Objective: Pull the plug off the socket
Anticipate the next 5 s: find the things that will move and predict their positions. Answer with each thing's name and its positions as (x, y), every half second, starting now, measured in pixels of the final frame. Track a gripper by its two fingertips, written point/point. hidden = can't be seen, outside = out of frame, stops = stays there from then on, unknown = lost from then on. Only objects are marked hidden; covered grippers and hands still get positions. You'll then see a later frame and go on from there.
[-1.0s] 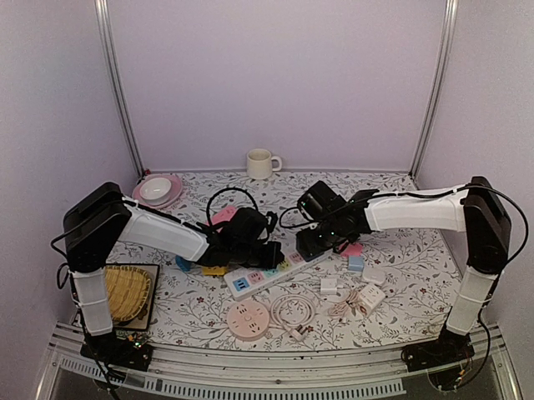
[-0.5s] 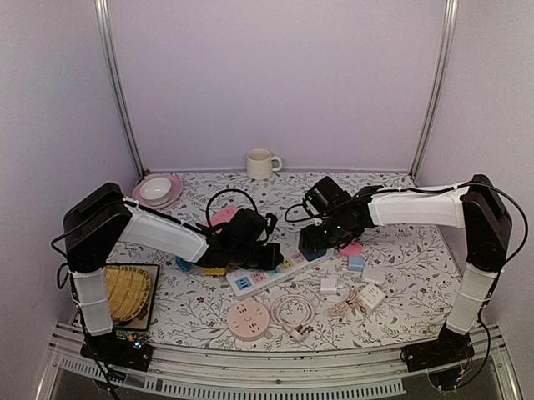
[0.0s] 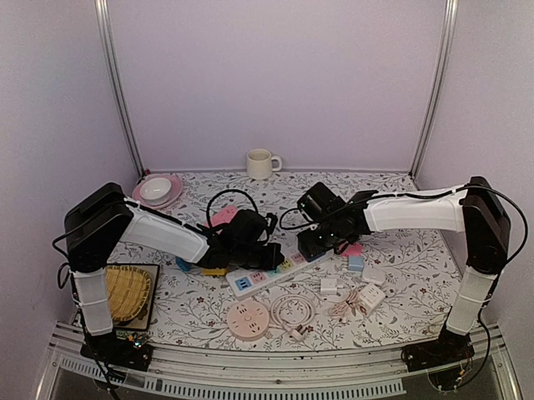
dark blue cube plug: (311, 246) (310, 245) (308, 236) (311, 220) (340, 217) (378, 228) (386, 235) (376, 234) (373, 231) stops
robot's left gripper: (281, 262)/(281, 262) (281, 262)/(282, 262) (282, 262)/(282, 262) (283, 262)/(283, 262) (280, 262)/(281, 262) (275, 258)/(275, 258) (269, 257)/(269, 257) (262, 256)/(263, 256) (253, 244)/(254, 244) (215, 227)/(241, 227) (192, 221)/(220, 217)
robot's right gripper: (301, 248)/(321, 240) (301, 245)/(320, 239) (303, 245)/(322, 239) (299, 214)/(319, 210) (336, 217)/(353, 221) (384, 227)/(394, 240) (384, 227)/(393, 242) (384, 219)/(396, 238) (375, 208)/(395, 222) (361, 197)/(387, 205) (371, 196)/(400, 200)

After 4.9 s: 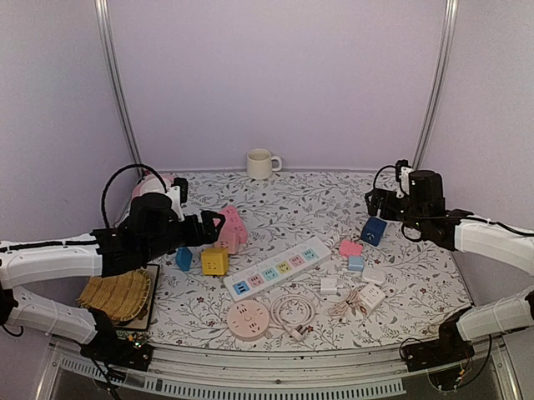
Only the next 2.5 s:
robot's left gripper: (195, 222)/(224, 219) (186, 229)/(213, 224) (165, 225)/(194, 224) (113, 210)/(144, 204) (106, 214)/(135, 208) (117, 205)/(146, 203)
robot's right gripper: (366, 196)/(394, 201) (412, 204)/(440, 213) (408, 205)/(437, 208) stops

